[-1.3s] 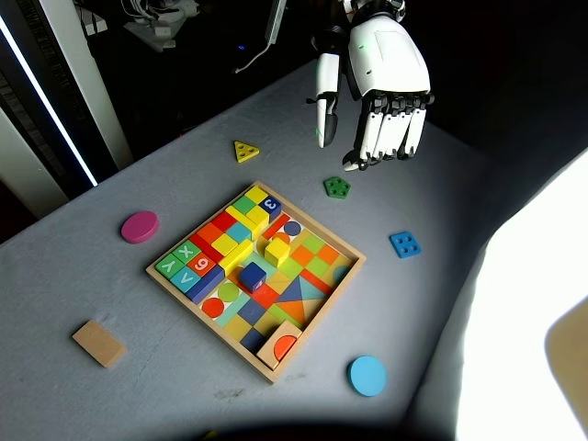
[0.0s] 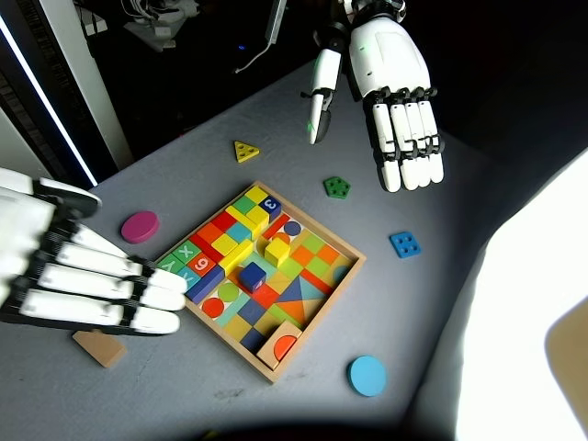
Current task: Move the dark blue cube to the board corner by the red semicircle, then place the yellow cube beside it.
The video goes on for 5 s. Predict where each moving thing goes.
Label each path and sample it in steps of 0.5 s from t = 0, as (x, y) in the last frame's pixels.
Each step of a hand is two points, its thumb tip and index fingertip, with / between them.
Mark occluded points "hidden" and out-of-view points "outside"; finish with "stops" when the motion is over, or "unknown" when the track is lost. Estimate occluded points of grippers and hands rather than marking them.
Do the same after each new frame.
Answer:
dark blue cube: (253, 277) hidden hidden hidden hidden hidden hidden hidden hidden (254, 340) (254, 340)
left robot hand: (98, 205)/(180, 283) (175, 224)/(247, 272) (223, 237)/(278, 265) (240, 248)/(279, 268) (241, 257)/(269, 270) (236, 262)/(268, 285) (229, 282)/(264, 313) (237, 267)/(278, 299) (248, 243)/(297, 272) (260, 218)/(316, 246) (259, 211)/(311, 235)

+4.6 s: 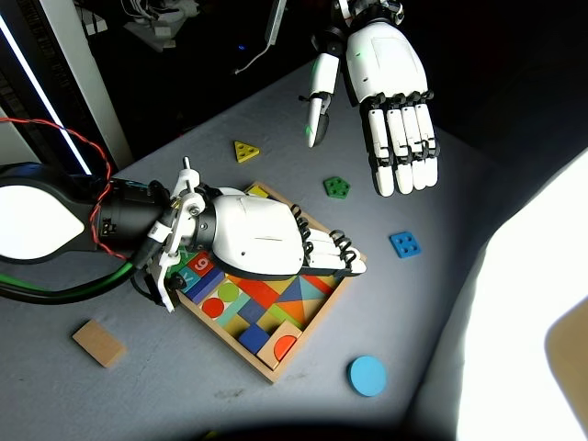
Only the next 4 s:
yellow cube: hidden hidden (277, 252) hidden hidden hidden hidden hidden (270, 322)
left robot hand: (262, 213)/(320, 241) (258, 211)/(308, 234) (258, 219)/(297, 235) (254, 238)/(284, 253) (239, 257)/(274, 280) (238, 281)/(273, 305) (242, 290)/(276, 315) (239, 281)/(277, 323) (217, 271)/(245, 328)

